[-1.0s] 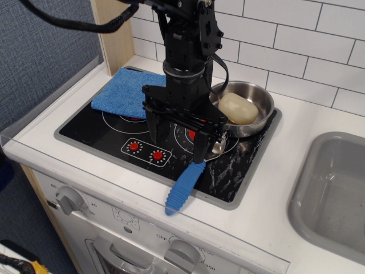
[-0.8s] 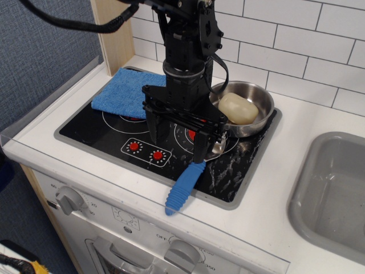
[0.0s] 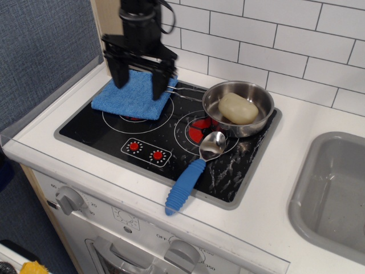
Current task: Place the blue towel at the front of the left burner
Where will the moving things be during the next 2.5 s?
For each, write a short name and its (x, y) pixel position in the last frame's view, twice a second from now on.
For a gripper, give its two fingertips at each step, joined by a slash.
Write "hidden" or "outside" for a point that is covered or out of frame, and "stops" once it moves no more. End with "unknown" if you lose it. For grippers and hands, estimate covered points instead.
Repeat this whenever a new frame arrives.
blue towel: (135, 94) (135, 94) (135, 94) (133, 105) (106, 131) (106, 131)
black gripper: (120, 87)/(156, 99) (117, 84)/(150, 95) (119, 88)/(148, 99) (116, 98)/(144, 110) (85, 124)/(112, 138) (79, 107)/(109, 123)

